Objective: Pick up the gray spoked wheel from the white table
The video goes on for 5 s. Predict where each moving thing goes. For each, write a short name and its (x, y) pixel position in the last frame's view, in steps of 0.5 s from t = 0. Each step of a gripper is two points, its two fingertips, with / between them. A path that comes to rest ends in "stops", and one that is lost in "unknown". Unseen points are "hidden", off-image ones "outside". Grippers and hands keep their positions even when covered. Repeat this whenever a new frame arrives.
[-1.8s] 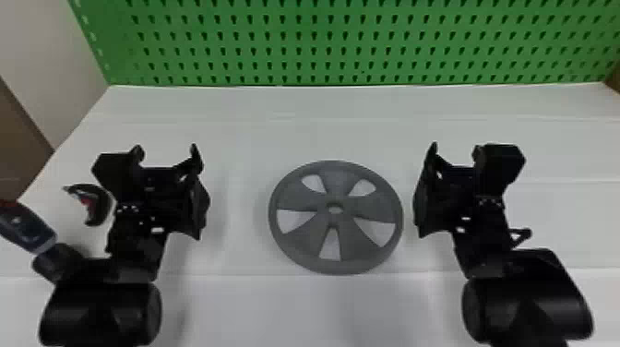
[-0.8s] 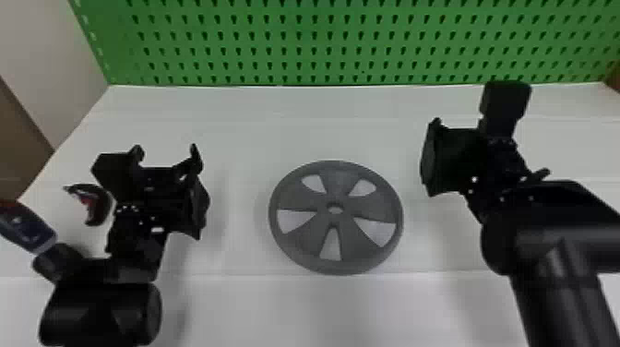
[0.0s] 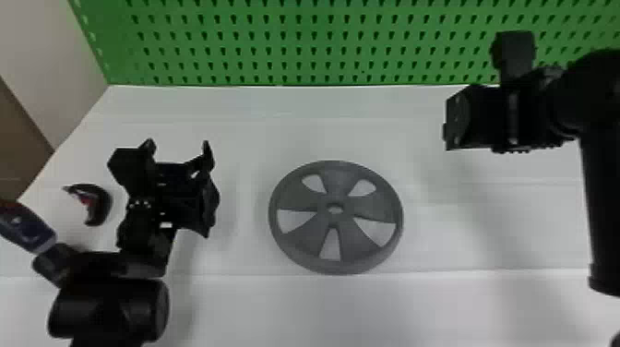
robot's right gripper: (448, 136)/(484, 136) (445, 155)/(479, 155) (444, 172)/(478, 171) (441, 192)/(474, 191) (443, 198)/(476, 195) (442, 205)/(475, 202) (429, 209)/(461, 206) (411, 199)/(443, 197) (387, 204)/(417, 199) (382, 206)/(412, 200) (390, 207)/(422, 202)

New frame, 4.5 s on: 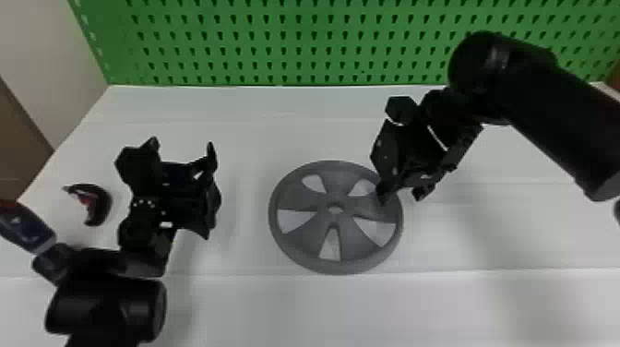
robot's left gripper: (164, 141)/(214, 146) (164, 142)/(214, 147) (166, 142)/(216, 149) (166, 143)/(217, 150) (159, 145)/(210, 151) (154, 145)/(205, 150) (151, 146)/(203, 151) (146, 147)/(199, 151) (148, 147)/(200, 152) stops
robot's right gripper: (382, 206)/(412, 200) (390, 207)/(422, 202) (382, 204)/(416, 208) (384, 199)/(418, 205) (375, 204)/(410, 210) (371, 207)/(405, 216) (378, 210)/(411, 221) (390, 215)/(424, 226) (391, 218)/(427, 227) (387, 224)/(423, 234) (388, 226)/(423, 235)

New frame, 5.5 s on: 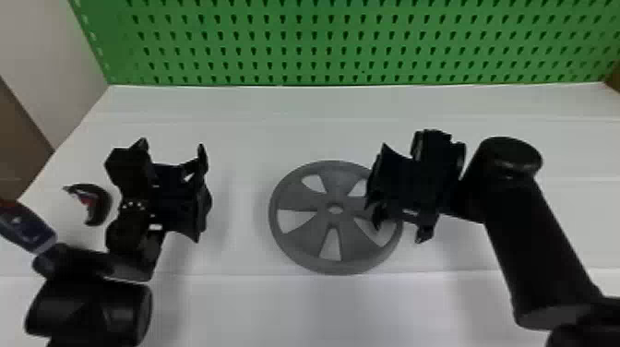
gray spoked wheel: (335, 216) (335, 216) (335, 216) (334, 217) (332, 221) (333, 218) (333, 199) (330, 157) (330, 147) (343, 135) (364, 98)
robot's right gripper: (381, 230)/(416, 240) (378, 231)/(412, 243) (380, 231)/(413, 244) (385, 236)/(404, 243) (392, 237)/(398, 238) (393, 236)/(399, 238) (401, 216)/(407, 218) (393, 174)/(400, 176) (394, 169)/(400, 171) (412, 160)/(418, 162) (423, 126)/(429, 128)

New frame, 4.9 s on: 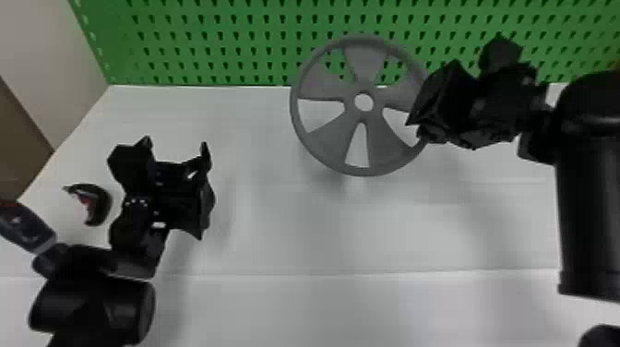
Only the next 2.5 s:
gray spoked wheel: (362, 105) (370, 91) (376, 90) (364, 102) (362, 107) (364, 108)
robot's left gripper: (156, 140)/(208, 146) (156, 124)/(209, 128) (158, 123)/(210, 125) (160, 128)/(211, 130) stops
robot's right gripper: (421, 134)/(426, 136) (431, 109)/(437, 111) (439, 100)/(445, 101) (427, 109)/(433, 110) (428, 113)/(434, 114) (429, 115)/(435, 116)

